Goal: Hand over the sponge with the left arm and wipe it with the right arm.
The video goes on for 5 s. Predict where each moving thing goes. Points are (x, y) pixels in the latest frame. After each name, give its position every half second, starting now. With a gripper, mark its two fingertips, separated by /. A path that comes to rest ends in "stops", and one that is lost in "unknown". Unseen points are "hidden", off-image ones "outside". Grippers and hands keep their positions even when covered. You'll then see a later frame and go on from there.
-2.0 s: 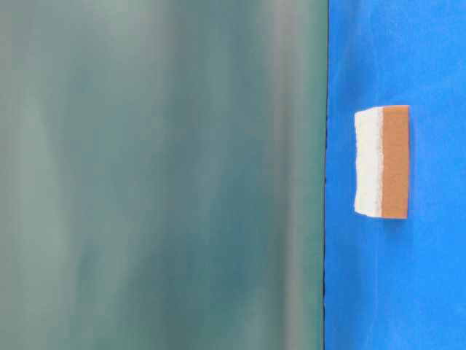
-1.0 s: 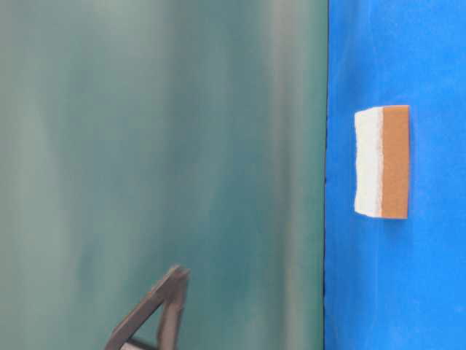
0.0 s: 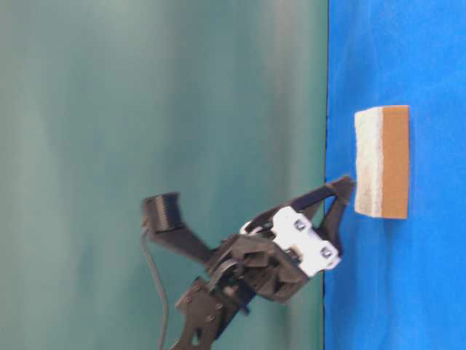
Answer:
orange and white sponge: (382, 162) (382, 162) (382, 162) (332, 163) (262, 153) (259, 144) (260, 144) (261, 144) (263, 146) (271, 149) (272, 151)
left gripper: (350, 178)/(355, 184) (392, 179)/(382, 183) (404, 179)/(390, 182) (349, 182)/(344, 183) (282, 176)/(282, 179) (281, 172)/(284, 176) (283, 172)/(285, 176) stops
right gripper: outside outside outside outside outside outside (159, 45)/(168, 66) (188, 79)/(191, 95) (238, 124)/(232, 131) (278, 135)/(271, 140) (275, 137)/(270, 141)

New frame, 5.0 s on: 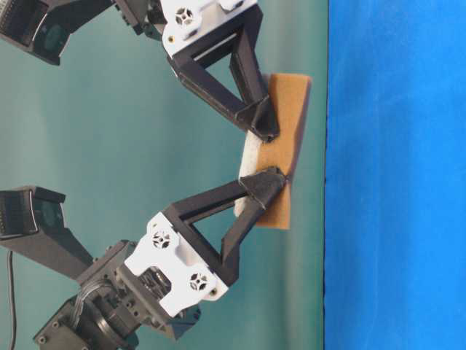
orange and white sponge: (272, 151) (296, 114) (296, 76) (370, 118) (436, 147) (425, 148) (408, 153) (435, 160) (418, 157) (412, 157) (453, 165)
left gripper: (283, 174)/(287, 178) (270, 209)/(267, 208) (255, 281)/(245, 270) (248, 294)/(238, 280) (251, 295)/(240, 281) (252, 295)/(241, 280) (251, 293)/(240, 279) (252, 294)/(241, 279) stops
right gripper: (275, 137)/(270, 141) (296, 100)/(291, 102) (296, 63)/(290, 67) (371, 107)/(364, 108) (437, 138)/(428, 138) (427, 140)/(419, 140) (415, 144)/(407, 144) (443, 149)/(434, 148) (420, 148)/(412, 147) (417, 149)/(409, 148) (465, 154)/(455, 152)

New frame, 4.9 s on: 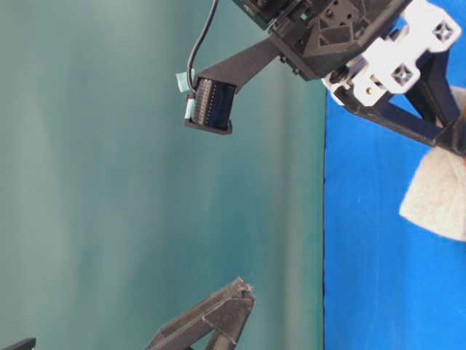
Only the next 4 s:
orange and white sponge: (454, 165) (451, 164) (441, 162) (430, 164) (431, 166) (422, 167) (422, 168) (429, 168) (430, 168)
left gripper: (254, 296)/(242, 280) (254, 296)/(243, 280) (256, 298)/(244, 281) (256, 298)/(244, 281) (256, 298)/(244, 281) (256, 298)/(244, 281) (256, 298)/(244, 281) (256, 298)/(244, 281) (202, 332)/(197, 317)
right gripper: (465, 155)/(456, 152) (459, 153)/(450, 151) (442, 152)/(434, 151) (432, 155)/(422, 153) (439, 158)/(419, 154) (428, 161)/(406, 156) (416, 164)/(395, 157) (298, 162)/(297, 156) (212, 79)/(217, 91)

